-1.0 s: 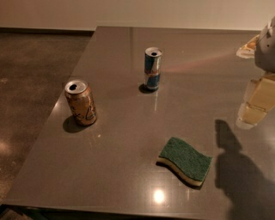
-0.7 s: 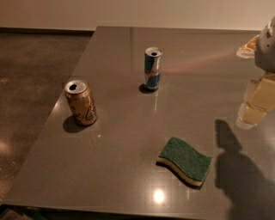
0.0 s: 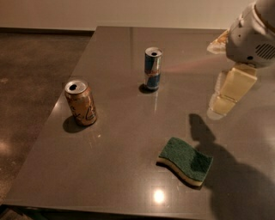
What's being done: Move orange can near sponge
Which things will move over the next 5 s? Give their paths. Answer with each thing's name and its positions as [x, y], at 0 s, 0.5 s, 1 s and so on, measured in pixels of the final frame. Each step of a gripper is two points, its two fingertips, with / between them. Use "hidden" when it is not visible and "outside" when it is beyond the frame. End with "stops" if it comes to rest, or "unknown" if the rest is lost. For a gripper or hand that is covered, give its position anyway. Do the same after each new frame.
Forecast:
orange soda can: [81, 103] [81, 103] [81, 103] [81, 103] [81, 103] [81, 103] [81, 103] [81, 104] [79, 107] [81, 103] [97, 96]
robot gripper: [212, 115]/[209, 49] [176, 117]/[175, 52] [147, 119]/[148, 56] [122, 122]/[124, 61] [105, 123]/[109, 63] [93, 123]/[98, 65] [80, 124]/[87, 67] [77, 121]/[82, 73] [74, 111]/[76, 88] [76, 106]/[78, 82] [92, 98]/[94, 75]

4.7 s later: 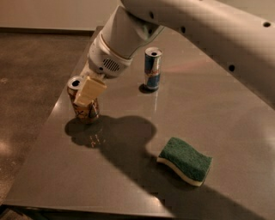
orange soda can: [83, 100] [103, 94] [125, 92] [147, 93] [165, 95] [179, 99] [188, 104] [194, 109] [194, 111] [193, 112] [193, 113]
robot gripper: [78, 103]/[80, 79] [99, 96]/[101, 73] [122, 94]/[124, 72] [145, 94]/[147, 72] [162, 97]/[165, 74] [176, 101]/[180, 78] [186, 107]/[190, 83] [193, 112]/[197, 87] [195, 114]/[199, 89] [195, 118]/[200, 86] [200, 130]/[205, 76]

